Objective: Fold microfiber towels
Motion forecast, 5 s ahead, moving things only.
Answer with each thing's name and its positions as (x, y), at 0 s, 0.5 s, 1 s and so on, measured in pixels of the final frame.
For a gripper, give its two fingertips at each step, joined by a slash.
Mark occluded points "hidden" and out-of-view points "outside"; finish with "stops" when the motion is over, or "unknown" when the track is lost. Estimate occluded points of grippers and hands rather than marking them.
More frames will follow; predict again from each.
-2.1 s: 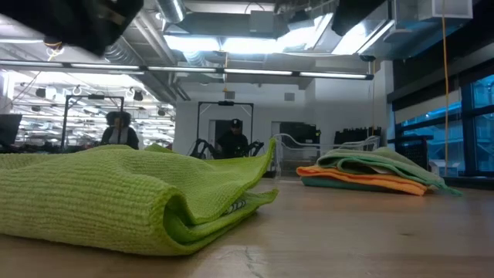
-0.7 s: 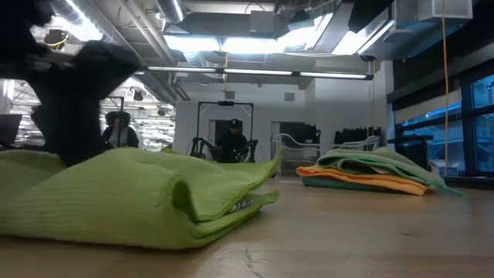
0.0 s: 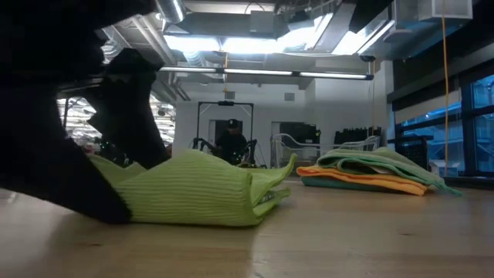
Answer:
lime green towel: (184, 190) (184, 191) (246, 141) (308, 90) (340, 85) (352, 127) (359, 142) (359, 144) (357, 150) stops
robot's left gripper: (166, 192)/(128, 237) (157, 223)/(142, 241) (189, 156)/(189, 156) (299, 62)/(299, 62) (335, 58)/(335, 58) (360, 100)/(360, 100) (357, 144)/(357, 144) (355, 141)/(356, 146) (341, 110)/(343, 112) (267, 51)/(263, 45) (261, 43)/(257, 38)
robot's right gripper: (357, 28)/(356, 32) (357, 28)/(356, 32) (380, 28)/(379, 29) outside outside outside outside outside outside outside (367, 125)/(381, 126)

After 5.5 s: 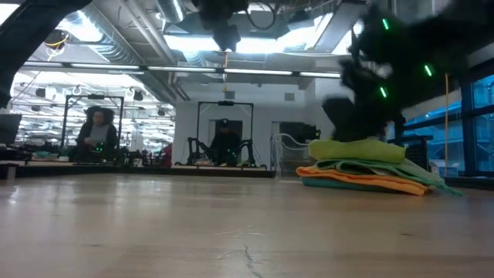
lime green towel: (357, 151) (357, 153) (357, 154) (357, 154) (357, 154) (361, 153) (364, 152) (366, 138) (331, 79) (318, 67) (328, 97)
pale green towel: (378, 168) (378, 171) (378, 171) (378, 171) (378, 171) (384, 169) (388, 167) (389, 160) (330, 106) (309, 97) (327, 127)
orange towel: (364, 178) (363, 179) (363, 179) (363, 179) (363, 179) (367, 177) (370, 174) (375, 168) (316, 98) (289, 77) (301, 109)
teal towel: (351, 184) (350, 184) (350, 185) (350, 185) (350, 185) (353, 183) (355, 181) (356, 176) (304, 100) (283, 72) (296, 99)
robot's left gripper: (235, 49)/(230, 40) (243, 54)/(238, 45) (227, 71)/(222, 61) (258, 137)/(256, 133) (277, 179)/(280, 181) (313, 193)/(316, 194) (346, 183)/(349, 183) (347, 175)/(349, 176) (318, 97)/(318, 98) (331, 32)/(331, 32) (318, 54)/(319, 53)
robot's right gripper: (329, 142)/(340, 142) (336, 169)/(345, 168) (345, 96)/(352, 100) (405, 123)/(413, 131) (381, 130)/(390, 133) (374, 166)/(383, 165) (351, 184)/(358, 182) (351, 171)/(357, 169) (322, 100)/(328, 101) (318, 86)/(324, 86) (333, 105)/(338, 104)

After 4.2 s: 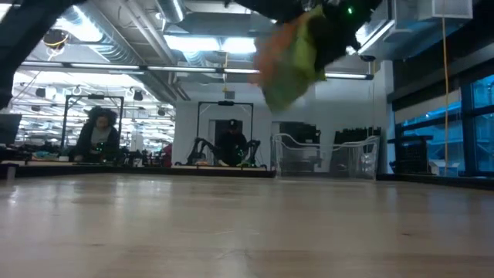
lime green towel: (308, 46) (325, 80) (328, 107) (329, 131) (329, 155) (333, 158) (335, 159) (341, 160) (344, 159) (344, 159) (347, 164)
pale green towel: (290, 73) (321, 113) (326, 134) (324, 150) (322, 167) (325, 168) (326, 168) (330, 170) (334, 171) stops
orange towel: (275, 54) (299, 93) (299, 117) (295, 137) (290, 158) (296, 154) (296, 156) (299, 162) (306, 158) (306, 158) (304, 164)
teal towel: (269, 52) (293, 86) (294, 105) (290, 121) (286, 137) (289, 139) (291, 140) (297, 145) (307, 141) (308, 143) (306, 151)
clear plastic bin: (326, 158) (326, 158) (326, 158) (325, 158) (325, 158) (327, 158) (328, 158) (332, 159) (337, 159) stops
robot's left gripper: (323, 25)/(323, 25) (331, 57)/(331, 57) (312, 56)/(313, 53) (276, 23)/(275, 17) (254, 4)/outside (254, 14)/(254, 9) (257, 11)/(257, 6) (257, 14)/(257, 9) stops
robot's right gripper: (308, 76)/(314, 77) (328, 98)/(333, 99) (337, 112)/(342, 111) (341, 103)/(347, 104) (306, 164)/(311, 163) (312, 124)/(318, 124) (290, 139)/(296, 138) (312, 160)/(318, 159) (288, 103)/(294, 104) (305, 137)/(310, 135) (335, 168)/(341, 165)

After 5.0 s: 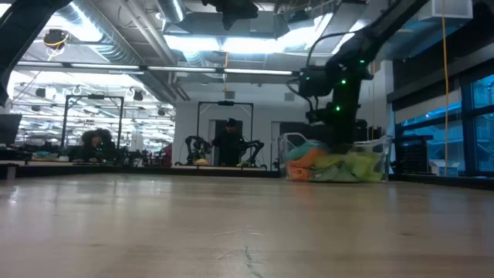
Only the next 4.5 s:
teal towel: (306, 151) (313, 142) stops
robot's left gripper: (257, 16)/(257, 11) (257, 17)/(257, 13) (231, 29)/(230, 23) (186, 27)/(184, 19) (173, 55)/(172, 50) (163, 68)/(162, 64) stops
robot's right gripper: (335, 168)/(341, 165) (325, 134)/(332, 132) (339, 97)/(344, 98) (370, 76)/(370, 86) (366, 72)/(365, 80) (383, 52)/(378, 61) (380, 80)/(375, 88) stops

